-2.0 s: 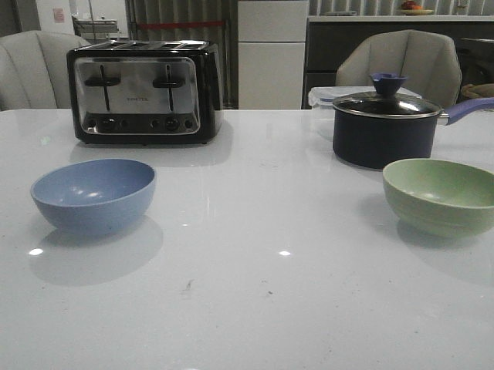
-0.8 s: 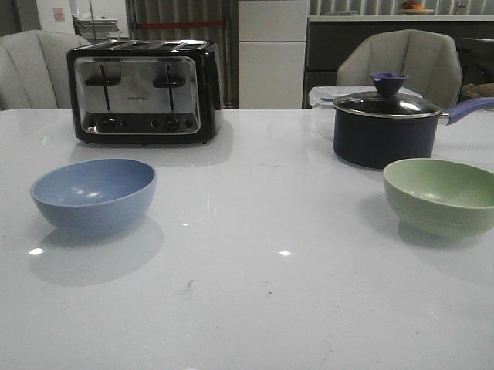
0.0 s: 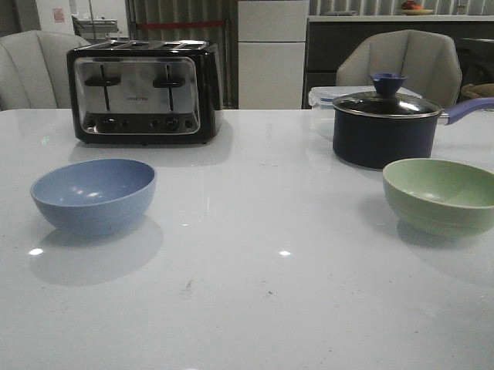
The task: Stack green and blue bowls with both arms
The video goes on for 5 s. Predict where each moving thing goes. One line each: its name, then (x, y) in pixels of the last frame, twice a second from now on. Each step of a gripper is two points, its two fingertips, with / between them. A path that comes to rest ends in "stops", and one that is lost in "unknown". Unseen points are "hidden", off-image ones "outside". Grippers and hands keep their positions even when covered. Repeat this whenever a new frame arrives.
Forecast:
green bowl: (442, 197) (442, 197) (441, 197) (440, 197) (439, 197) (387, 148) (271, 230) (267, 247) stops
robot's right gripper: outside outside outside outside (490, 205)/outside (429, 150)/(444, 151) (308, 216)/(322, 215) (299, 221)/(334, 215) (335, 87)/(375, 80) outside outside

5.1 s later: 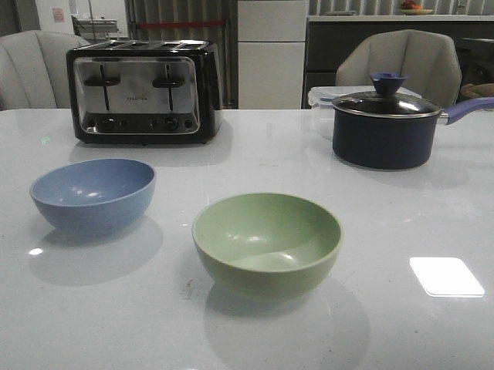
blue bowl: (93, 197) (93, 197) (93, 197) (90, 175) (128, 124) (226, 132) (263, 192) (265, 219) (266, 225) stops
robot's left gripper: outside outside/(2, 149) (21, 195)/(67, 198) (45, 200)/(56, 200) (71, 104)/(81, 105) (187, 115)/(197, 116) (215, 187)/(226, 189) (212, 207)/(241, 211) (167, 94)/(201, 95) outside/(1, 68) outside

